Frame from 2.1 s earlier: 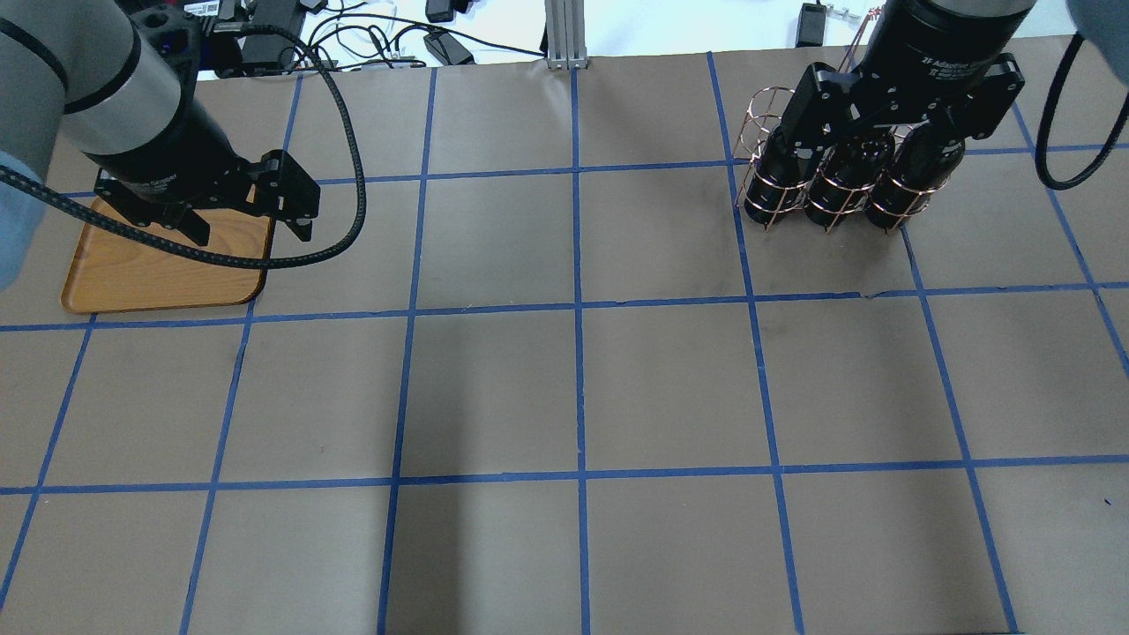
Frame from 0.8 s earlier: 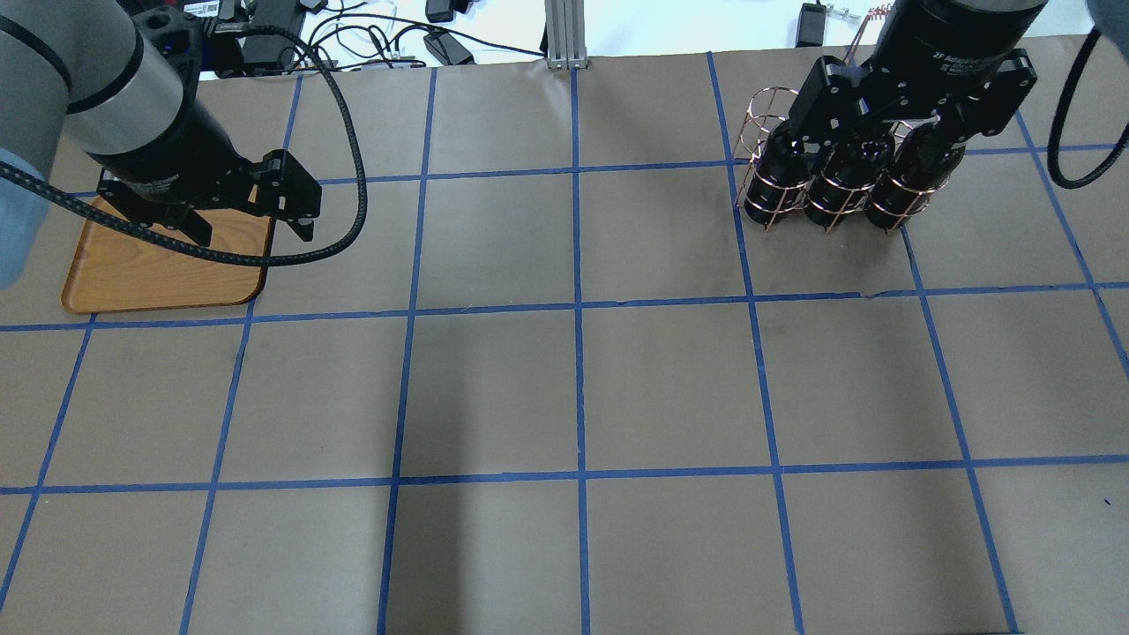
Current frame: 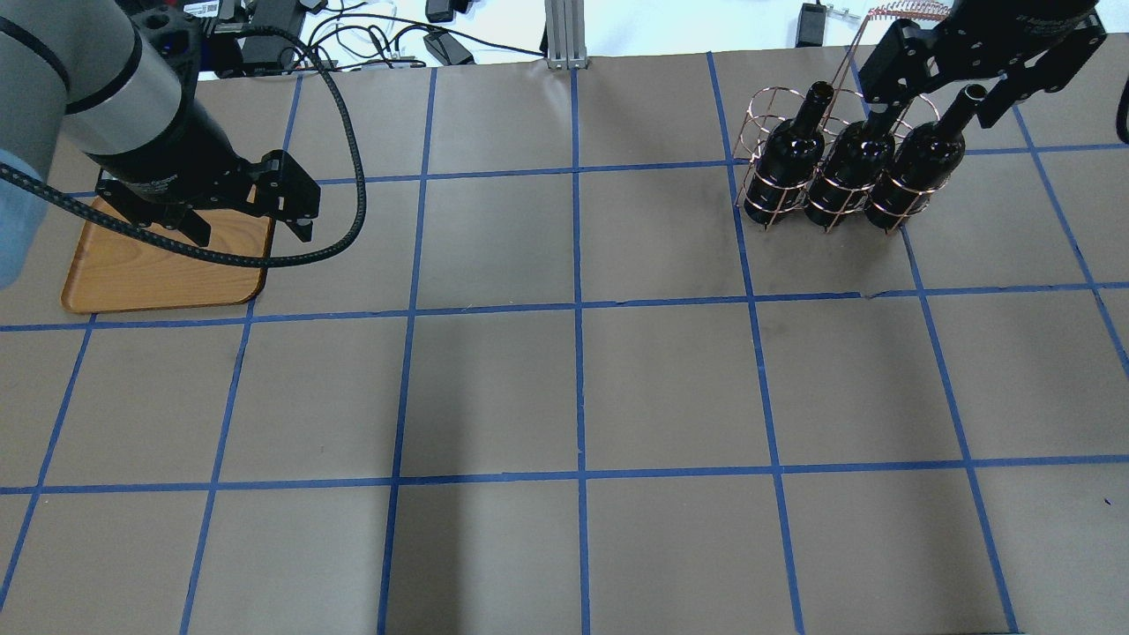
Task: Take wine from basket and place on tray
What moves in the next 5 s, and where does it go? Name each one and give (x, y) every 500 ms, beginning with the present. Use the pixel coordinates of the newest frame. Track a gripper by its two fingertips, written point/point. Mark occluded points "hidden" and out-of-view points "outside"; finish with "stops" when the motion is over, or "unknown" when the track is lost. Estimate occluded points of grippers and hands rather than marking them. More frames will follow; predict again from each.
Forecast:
dark wine bottle: (854, 164) (854, 164) (854, 164) (854, 164) (854, 164) (854, 164) (857, 159) (861, 152) (880, 139) (892, 155) (839, 191)
robot's left gripper: (210, 237)/(304, 232) (209, 237)/(303, 231) (209, 236)/(303, 231) (209, 236)/(303, 231) (209, 236)/(303, 231) (209, 236)/(303, 231) (209, 237)/(303, 231) (209, 237)/(304, 231) (209, 236)/(304, 231) (209, 236)/(303, 231) (191, 219)/(284, 228)
robot's right gripper: (878, 123)/(980, 118) (898, 93)/(991, 79) (889, 85)/(966, 71) (883, 95)/(943, 85) (883, 103)/(928, 95) (874, 99)/(918, 93) (881, 99)/(913, 94) (891, 89)/(918, 85) (919, 64)/(949, 59) (945, 72)/(979, 66) (877, 99)/(912, 94)

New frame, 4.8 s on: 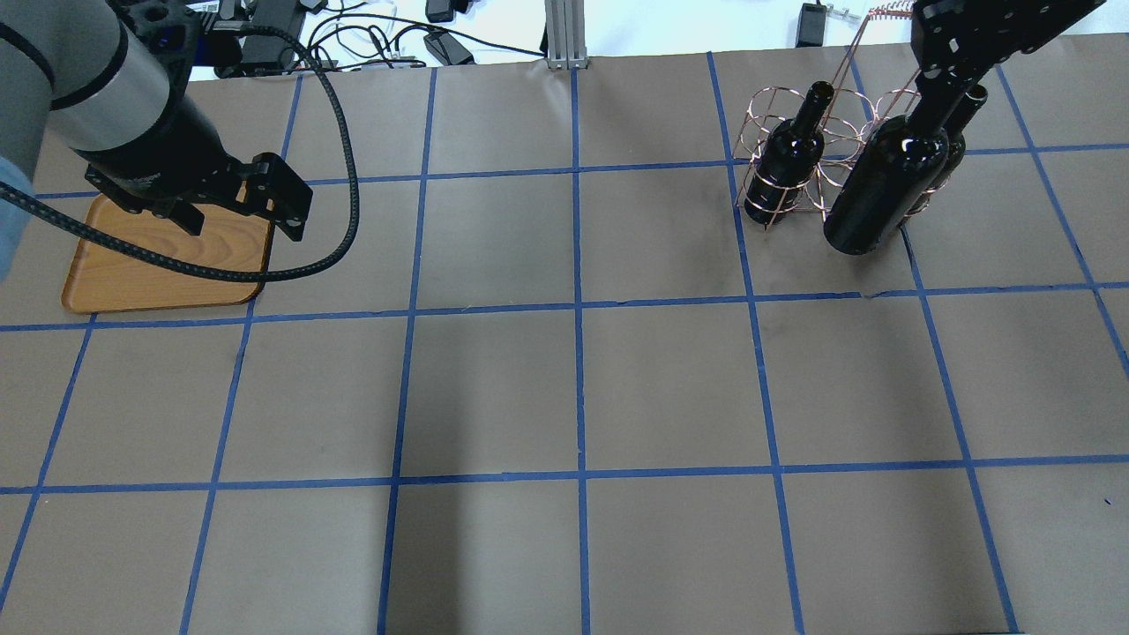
dark wine bottle: (891, 176) (767, 211) (642, 245) (557, 289) (550, 315) (553, 325) (551, 335) stops
robot's left gripper: (203, 228)/(296, 230) (158, 213)/(251, 224) (108, 206)/(199, 221) (71, 201)/(159, 219) (75, 204)/(161, 222) (88, 207)/(172, 224) (90, 209)/(173, 225) (89, 209)/(173, 225) (89, 213)/(178, 218) (185, 229)/(276, 216) (349, 247)/(438, 231)
robot's right gripper: (925, 86)/(960, 80) (793, 123)/(827, 120) (638, 169)/(670, 170) (544, 227)/(573, 228) (540, 256)/(569, 258) (542, 267)/(570, 268) (539, 277)/(567, 279) (514, 261)/(586, 266) (551, 200)/(640, 202) (717, 122)/(812, 116) (821, 120)/(921, 118)

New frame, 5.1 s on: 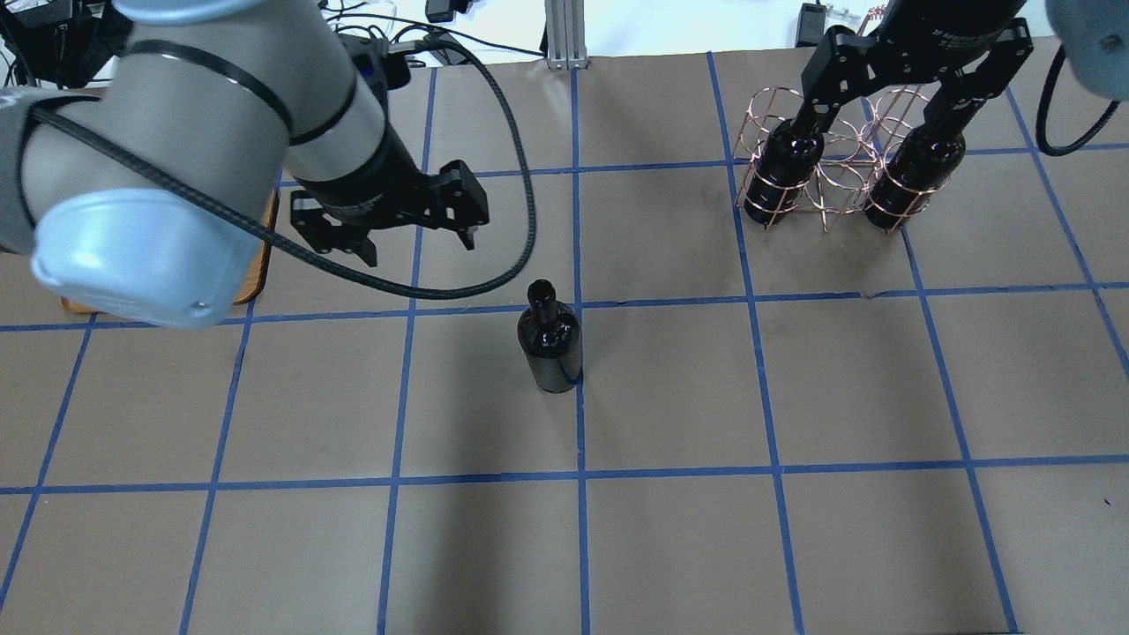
dark wine bottle: (550, 340) (550, 340) (550, 340) (550, 340) (552, 340) (506, 311) (438, 274) (267, 231) (144, 235) (108, 188) (126, 173)
robot's left gripper: (372, 254)/(461, 238) (479, 281)/(561, 265) (510, 305)/(588, 290) (515, 309)/(579, 299) (532, 311)/(560, 306) (520, 296)/(549, 292) (402, 236)/(433, 234) (207, 187)/(238, 186) (62, 196)/(92, 195) (24, 146)/(53, 146) (45, 130)/(71, 129)
robot's right gripper: (825, 121)/(925, 119) (819, 128)/(919, 127) (809, 130)/(907, 131) (809, 134)/(906, 135) (845, 151)/(947, 144) (820, 140)/(920, 139) (811, 124)/(911, 123) (813, 119)/(914, 117) (810, 123)/(910, 122) (801, 135)/(901, 136) (798, 153)/(898, 156)

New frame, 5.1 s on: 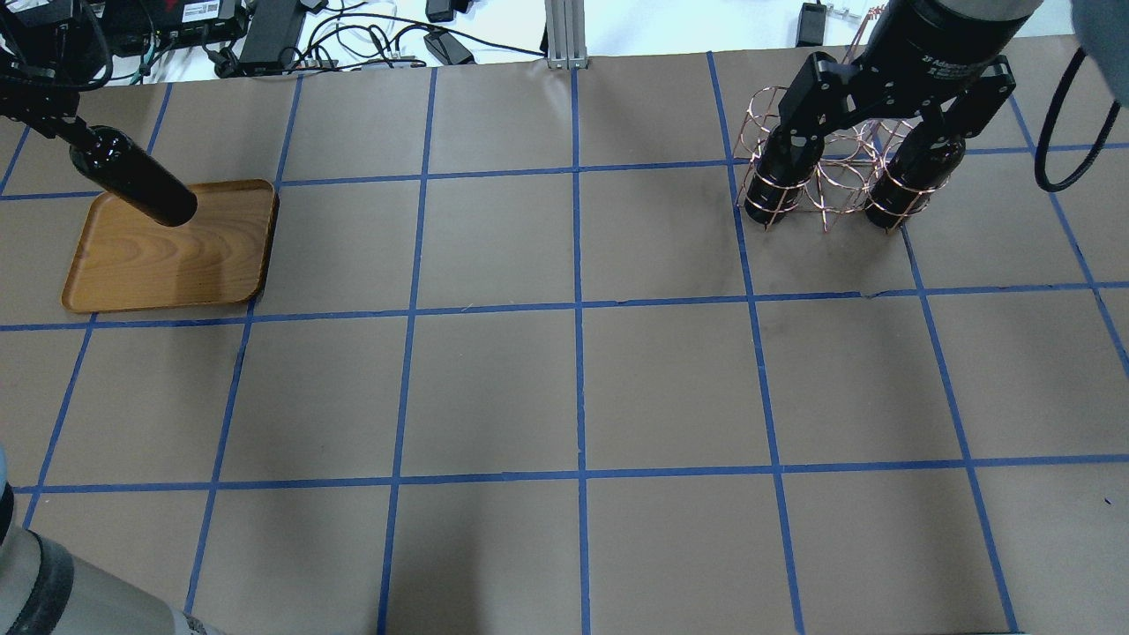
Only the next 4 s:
dark wine bottle: (129, 171) (144, 183) (147, 191) (151, 200) (155, 210) stops
robot's left gripper: (48, 130)/(74, 129) (67, 141)/(92, 139) (71, 151)/(95, 149) (73, 157)/(97, 155) (72, 162)/(99, 160) (27, 144)/(92, 140) (68, 119)/(143, 109) (253, 162)/(336, 153) (274, 176)/(365, 168)
robot's right gripper: (798, 157)/(898, 160) (798, 142)/(897, 143) (802, 139)/(901, 139) (802, 139)/(901, 140) (799, 139)/(898, 140) (798, 144)/(897, 146) (801, 165)/(900, 165) (801, 173)/(901, 172) (795, 181)/(896, 176)

